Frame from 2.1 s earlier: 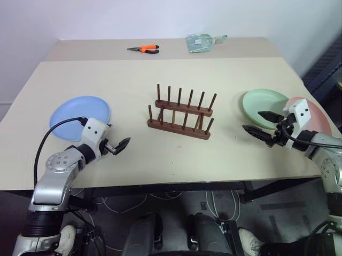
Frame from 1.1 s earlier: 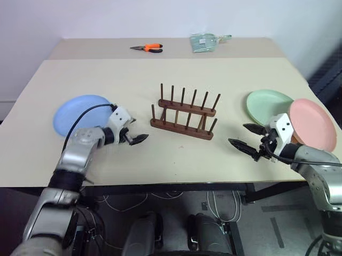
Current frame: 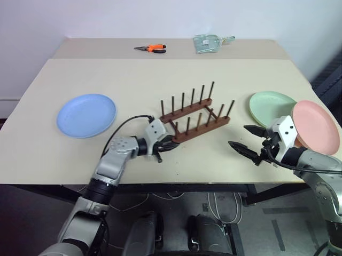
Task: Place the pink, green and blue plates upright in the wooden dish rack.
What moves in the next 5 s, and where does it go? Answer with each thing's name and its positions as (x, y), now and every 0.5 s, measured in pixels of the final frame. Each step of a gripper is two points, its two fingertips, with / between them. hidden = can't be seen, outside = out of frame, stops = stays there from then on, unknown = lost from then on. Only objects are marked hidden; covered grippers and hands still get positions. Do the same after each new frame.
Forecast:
wooden dish rack: (196, 116) (201, 115) (201, 113) (200, 111) (196, 106) (194, 102) (193, 99) (194, 99) (197, 99) stops
pink plate: (315, 128) (313, 127) (311, 126) (309, 125) (306, 123) (305, 123) (306, 124) (307, 124) (311, 126) stops
green plate: (276, 111) (273, 111) (272, 111) (270, 110) (267, 110) (267, 109) (267, 109) (268, 110) (272, 111) (277, 110) (283, 107)
blue plate: (87, 116) (85, 117) (84, 117) (83, 118) (80, 119) (80, 119) (80, 119) (80, 119) (83, 117) stops
left gripper: (176, 137)/(180, 144) (181, 137)/(186, 145) (180, 137)/(186, 144) (180, 136)/(185, 144) (171, 125)/(176, 131) (167, 117)/(173, 123) (169, 114)/(175, 121) (123, 109)/(139, 113) (99, 109)/(121, 118) (159, 131)/(170, 153) (173, 129)/(183, 153)
right gripper: (228, 141)/(243, 126) (225, 137)/(238, 125) (226, 133)/(235, 124) (227, 128)/(232, 123) (223, 121)/(229, 117) (222, 117)/(228, 113) (220, 116)/(226, 112) (214, 127)/(221, 115) (232, 130)/(247, 112) (281, 125)/(296, 115) (294, 132)/(299, 127)

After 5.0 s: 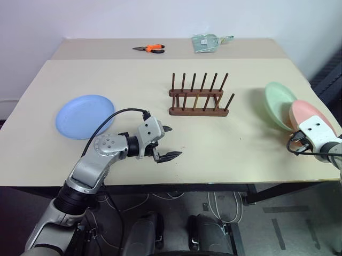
pink plate: (313, 126) (281, 81) (241, 44) (230, 66) (226, 78) stops
green plate: (283, 107) (277, 110) (277, 110) (275, 109) (274, 109) (277, 108) (291, 79) (249, 32) (207, 46) (204, 55) (200, 65)
left gripper: (173, 129)/(183, 153) (168, 129)/(179, 152) (165, 130)/(176, 152) (165, 130)/(176, 151) (165, 131)/(176, 152) (167, 130)/(178, 153) (167, 129)/(178, 151) (161, 128)/(173, 150) (159, 129)/(171, 150) stops
right gripper: (294, 132)/(299, 127) (268, 88)/(273, 83) (240, 47)/(243, 45) (230, 63)/(233, 61) (250, 91)/(261, 83) (265, 113)/(276, 104) (271, 93)/(276, 88) (239, 35)/(243, 32) (206, 33)/(210, 31) (203, 39)/(207, 38) (198, 44)/(202, 42)

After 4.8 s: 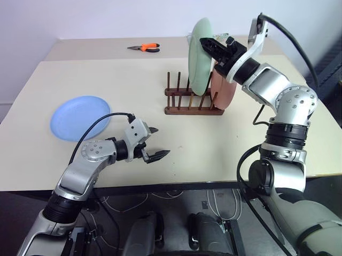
wooden dish rack: (194, 98) (194, 98) (194, 98) (198, 98) (199, 98) (195, 98) (194, 98) (192, 98) (187, 97) stops
pink plate: (224, 78) (224, 78) (223, 78) (229, 79) (230, 79) (225, 78) (224, 78) (222, 77) (216, 76) stops
green plate: (200, 57) (200, 78) (200, 77) (205, 78) (206, 78) (201, 77) (200, 77) (198, 77) (193, 76) stops
blue plate: (80, 119) (80, 119) (80, 119) (89, 110) (115, 83) (144, 72) (156, 59) (164, 36) (172, 52) (176, 56) (172, 59)
left gripper: (159, 130)/(170, 150) (156, 129)/(168, 149) (61, 98)/(85, 98) (77, 121)/(80, 126) (86, 87)/(89, 93) (112, 69)/(114, 75) (123, 66)/(126, 70) (116, 98)/(122, 101) (125, 114)/(132, 117) (128, 116)/(135, 119) (129, 116)/(135, 119)
right gripper: (199, 39)/(203, 38) (195, 51)/(200, 49) (181, 71)/(193, 46) (160, 132)/(163, 101) (163, 126)/(165, 97) (158, 115)/(157, 97) (157, 92)/(155, 87) (158, 37)/(161, 35) (165, 38)/(168, 37) (169, 39)/(173, 38) (166, 40)/(170, 39)

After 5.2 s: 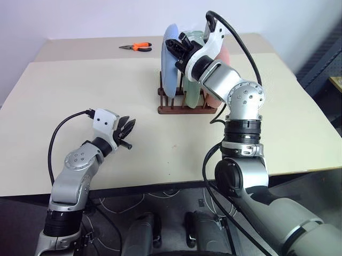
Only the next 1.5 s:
blue plate: (170, 61) (171, 76) stops
left gripper: (129, 116)/(136, 119) (129, 118)/(135, 121) (127, 128)/(132, 131) (124, 138)/(129, 141)
right gripper: (165, 41)/(168, 39) (164, 36)/(179, 26) (202, 78)/(219, 65) (245, 132)/(259, 119)

